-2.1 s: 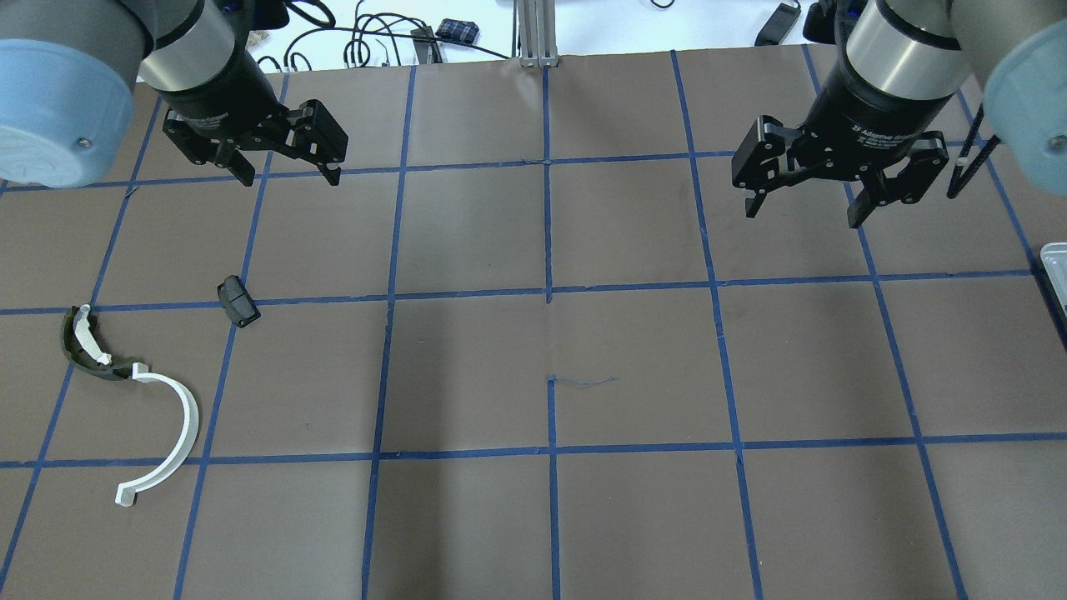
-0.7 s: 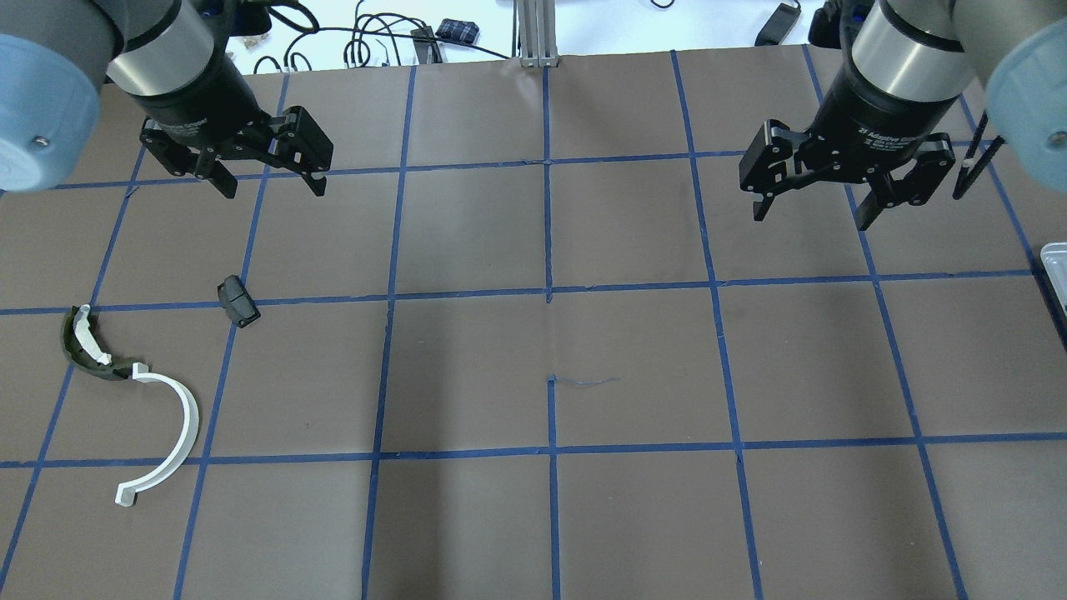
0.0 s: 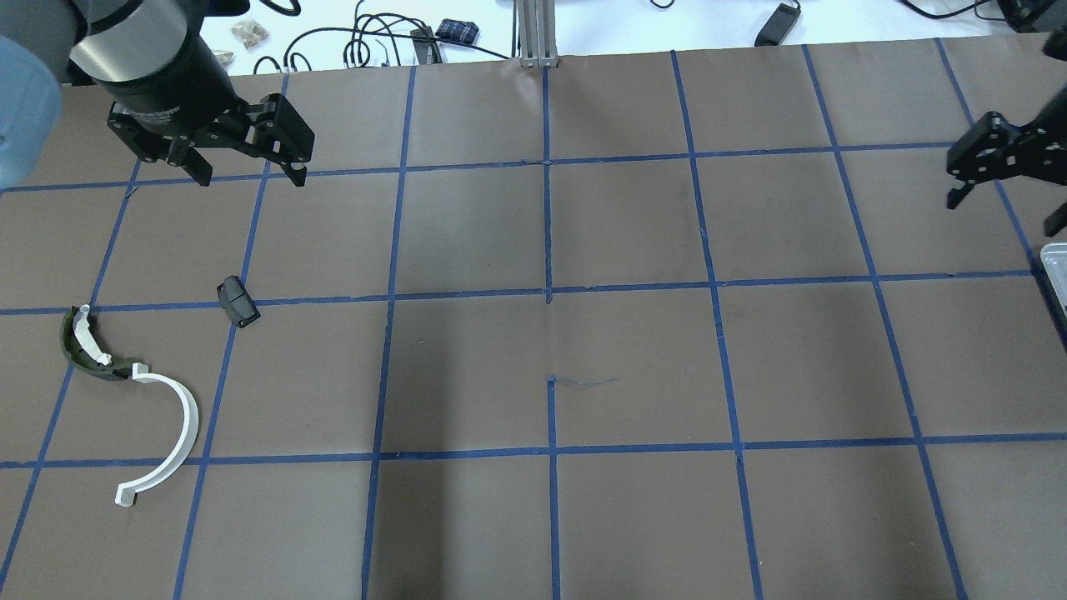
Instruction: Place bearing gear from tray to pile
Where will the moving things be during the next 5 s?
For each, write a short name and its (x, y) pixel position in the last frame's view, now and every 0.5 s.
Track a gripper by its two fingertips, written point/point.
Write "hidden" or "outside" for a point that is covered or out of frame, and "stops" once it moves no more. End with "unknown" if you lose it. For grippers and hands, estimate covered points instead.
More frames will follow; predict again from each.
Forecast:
small black bearing gear: hidden hidden hidden hidden hidden hidden hidden hidden hidden (749, 232) (607, 289)
robot's left gripper: (214, 179)/(300, 179) (191, 179)/(280, 181) (186, 170)/(275, 172) (172, 163)/(262, 163) (170, 160)/(260, 160) (168, 154)/(258, 154) (166, 142)/(257, 141) stops
robot's right gripper: (954, 204)/(1045, 229) outside outside outside outside outside outside outside (962, 207)/(981, 210) (730, 232)/(746, 235) (593, 287)/(609, 291)

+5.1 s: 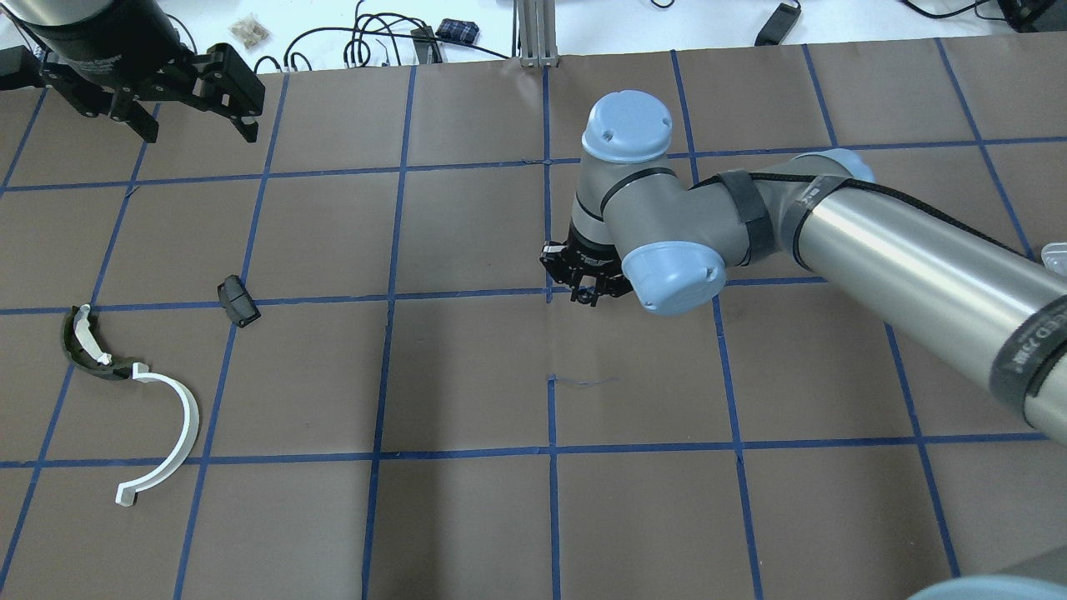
small black bearing gear: (584, 298) (538, 335) (532, 343) (530, 347) (528, 350) (528, 350) (528, 350) (528, 350) hidden hidden hidden
robot's left gripper: (159, 136)/(251, 135) (157, 132)/(249, 132) (159, 134)/(251, 133) (175, 174)/(265, 173) (240, 231)/(324, 222) (390, 289)/(464, 276) (470, 354)/(534, 344) (501, 357)/(560, 350) (511, 360)/(557, 355) (515, 354)/(548, 350) (518, 352)/(540, 350)
robot's right gripper: (580, 295)/(596, 299) (531, 332)/(546, 336) (517, 323)/(548, 332) (557, 259)/(617, 271) (694, 216)/(755, 217) (862, 220)/(914, 201) (1032, 264)/outside outside outside outside outside

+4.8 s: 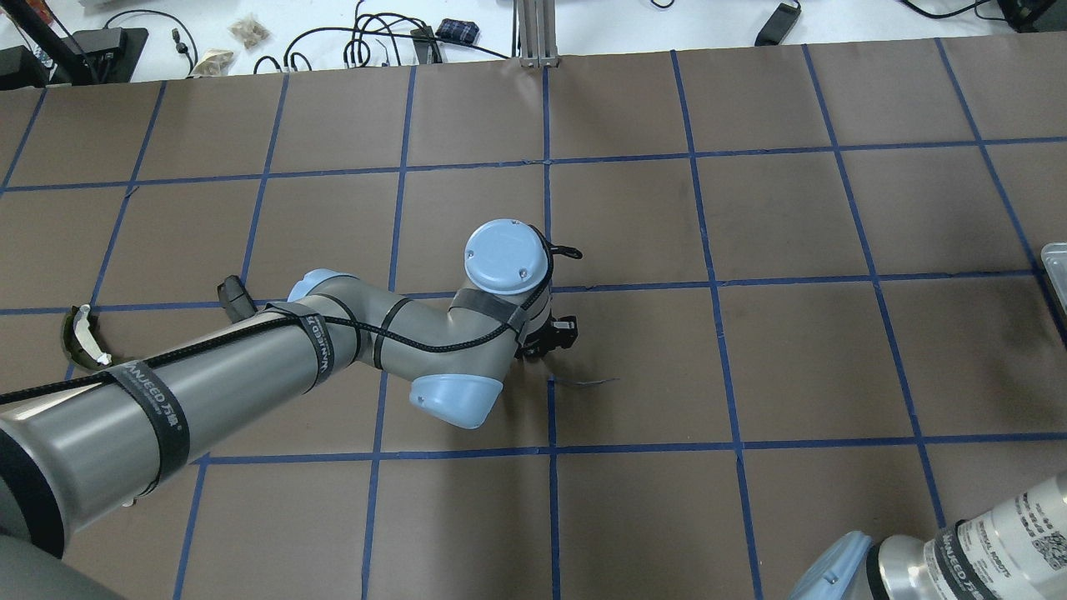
robot's left gripper: (516, 353)/(545, 350) (511, 340)/(530, 338) (461, 305)/(481, 302) (393, 300)/(413, 299) (295, 312)/(314, 313) (192, 329)/(210, 330) (177, 339)/(196, 339) (151, 326)/(205, 327) (175, 285)/(238, 282) (232, 226)/(308, 214) (258, 182)/(339, 172)
robot's right gripper: outside outside outside outside outside (1015, 259)/(1016, 250) (854, 210)/(861, 205) (703, 205)/(714, 202) (576, 264)/(590, 263) (514, 326)/(528, 325) (501, 311)/(541, 309)

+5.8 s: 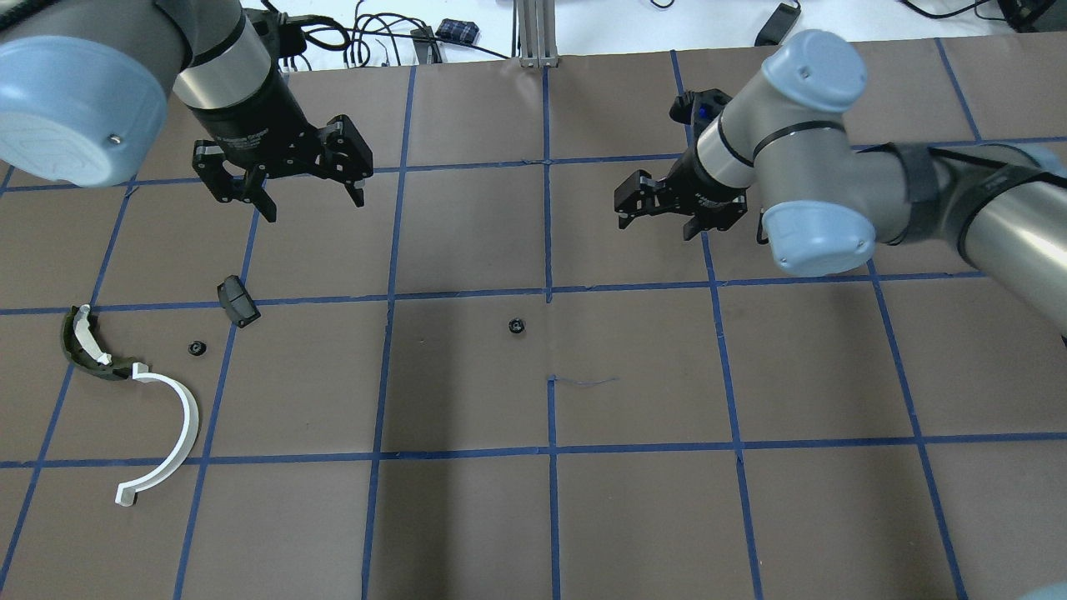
small black bearing gear: (517, 327) (517, 327) (517, 327) (517, 327) (517, 327) (517, 327) (507, 316) (434, 284) (285, 237) (175, 259) (167, 309)
robot's left gripper: (281, 215)/(360, 202) (400, 260)/(469, 242) (461, 306)/(520, 293) (486, 322)/(540, 314) (491, 326)/(543, 319) (500, 329)/(537, 324) (507, 318)/(522, 317) (445, 279)/(461, 278) (277, 237)/(296, 239) (158, 257)/(175, 259) (159, 308)/(174, 310)
robot's right gripper: (624, 223)/(683, 234) (693, 196)/(765, 208) (742, 202)/(823, 209) (752, 191)/(837, 199) (761, 207)/(853, 216) (766, 230)/(863, 239) (770, 234)/(867, 243) (764, 239)/(860, 248) (763, 244)/(859, 253) (760, 244)/(855, 251) (758, 240)/(853, 247)

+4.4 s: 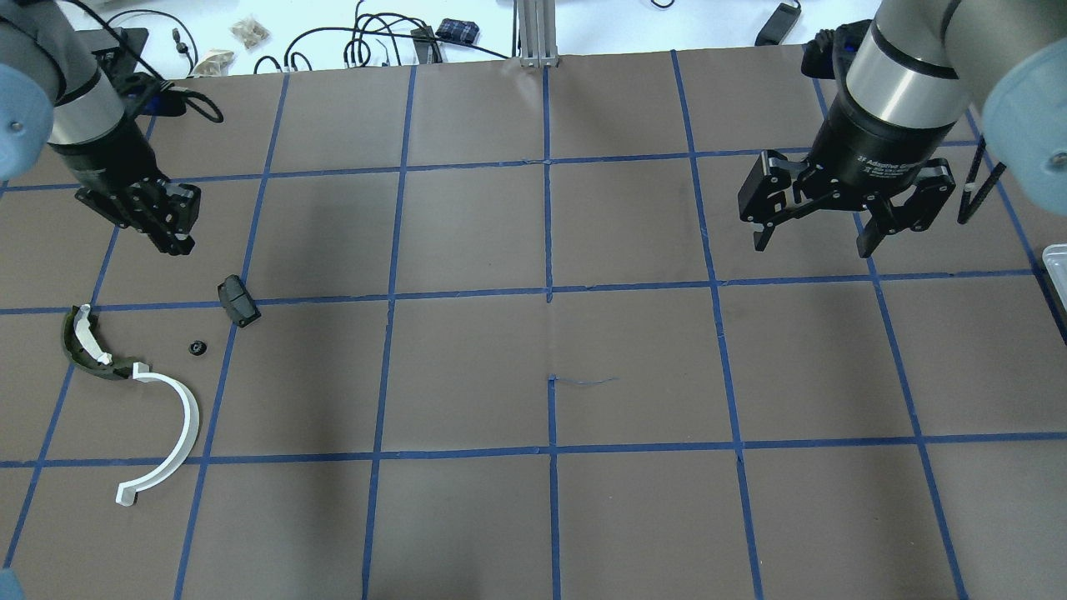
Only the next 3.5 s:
small black bearing gear: (177, 248) (168, 301) (165, 324) (171, 341) stops
robot's left gripper: (171, 249)/(189, 250) (161, 298)/(176, 301) (158, 326)/(172, 328) (137, 321)/(181, 327) (125, 280)/(187, 281) (155, 234)/(235, 222) (245, 227)/(331, 214) (269, 226)/(354, 218)

